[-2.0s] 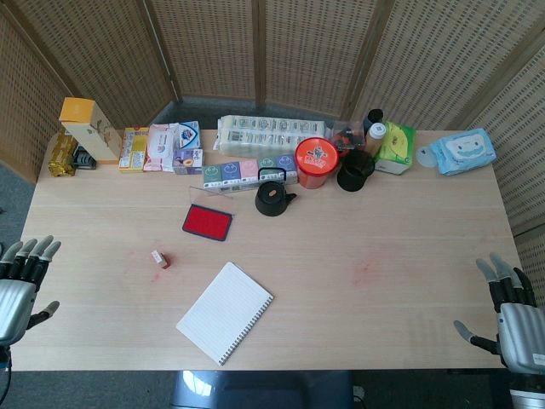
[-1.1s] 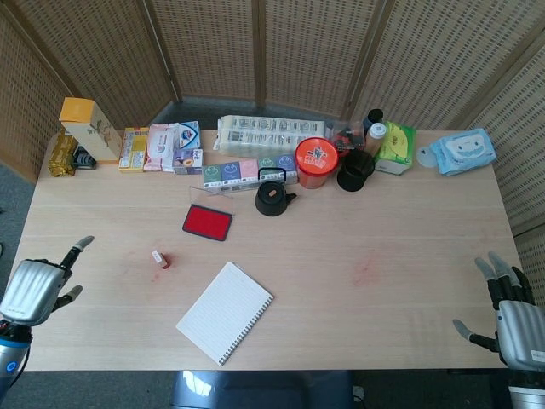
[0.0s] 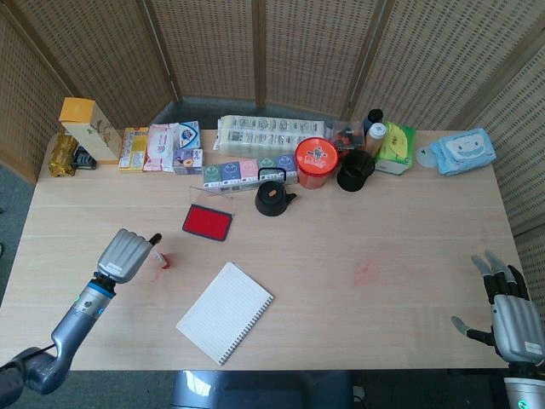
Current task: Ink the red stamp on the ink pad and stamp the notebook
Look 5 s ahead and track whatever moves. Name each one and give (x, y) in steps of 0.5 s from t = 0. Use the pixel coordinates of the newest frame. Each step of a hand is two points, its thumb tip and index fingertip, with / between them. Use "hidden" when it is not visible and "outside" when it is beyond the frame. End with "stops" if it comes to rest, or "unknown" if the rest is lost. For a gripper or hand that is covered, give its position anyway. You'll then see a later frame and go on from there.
small red stamp: (161, 259) (161, 259) (161, 259) (161, 259) (162, 259) (163, 255) (173, 234) (191, 220) (200, 219) stops
left robot hand: (139, 262)/(158, 242) (148, 264)/(164, 245) (152, 263)/(166, 247) (155, 262)/(166, 248) (157, 260)/(167, 250) (159, 255)/(168, 246) (167, 235)/(176, 226) (186, 219)/(196, 210) (196, 218)/(206, 209) stops

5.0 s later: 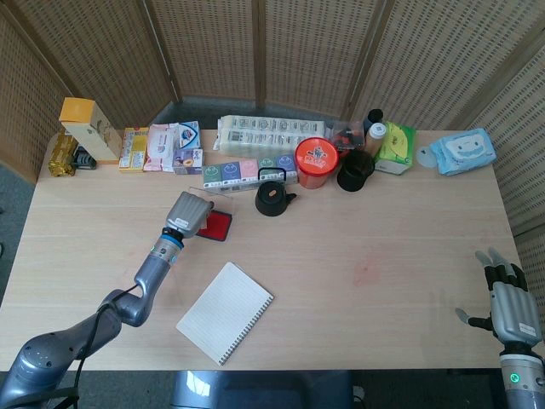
small red stamp: (203, 220) (202, 220) (203, 219) (210, 233) (220, 253) hidden hidden hidden hidden hidden hidden
left robot hand: (198, 220)/(209, 211) (198, 220)/(208, 211) (198, 219)/(208, 210) (205, 233)/(217, 224) (220, 261)/(233, 254) (227, 274)/(240, 270) (228, 278)/(242, 274) (228, 279)/(242, 274) (228, 278)/(242, 273) (225, 273)/(239, 268) (217, 280)/(231, 274)

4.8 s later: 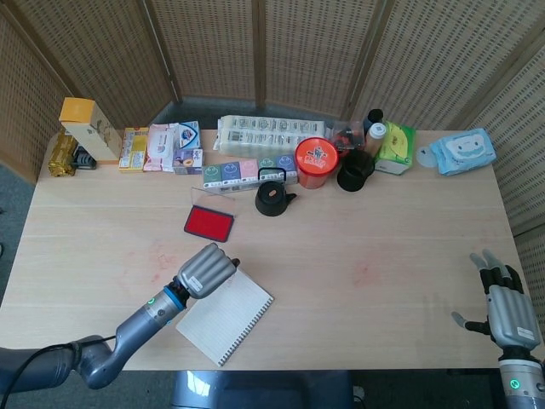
left robot hand: (218, 273)/(232, 268) (215, 290)/(230, 285) (215, 297)/(230, 292) (216, 298)/(230, 294) (216, 298)/(231, 293) (215, 299)/(230, 294) (210, 291)/(226, 284) (196, 305)/(212, 298) (192, 315)/(207, 310) (192, 319)/(207, 314) (193, 319)/(208, 315)

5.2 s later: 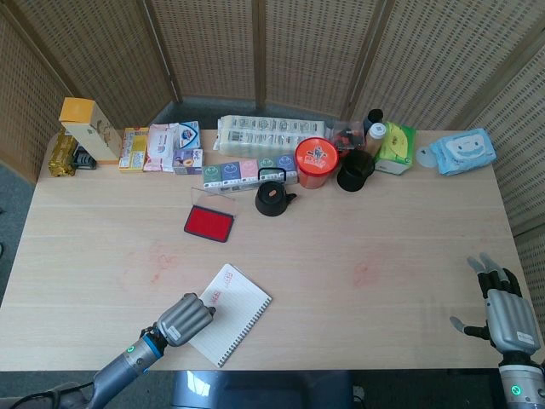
left robot hand: (193, 320)/(208, 315) (193, 320)/(208, 315) (191, 314)/(206, 307) (179, 292)/(194, 282) (158, 259)/(169, 249) (157, 256)/(168, 247) (155, 253)/(166, 244) (158, 256)/(168, 246) (160, 259)/(171, 248) (158, 261)/(172, 246) (150, 257)/(165, 238)

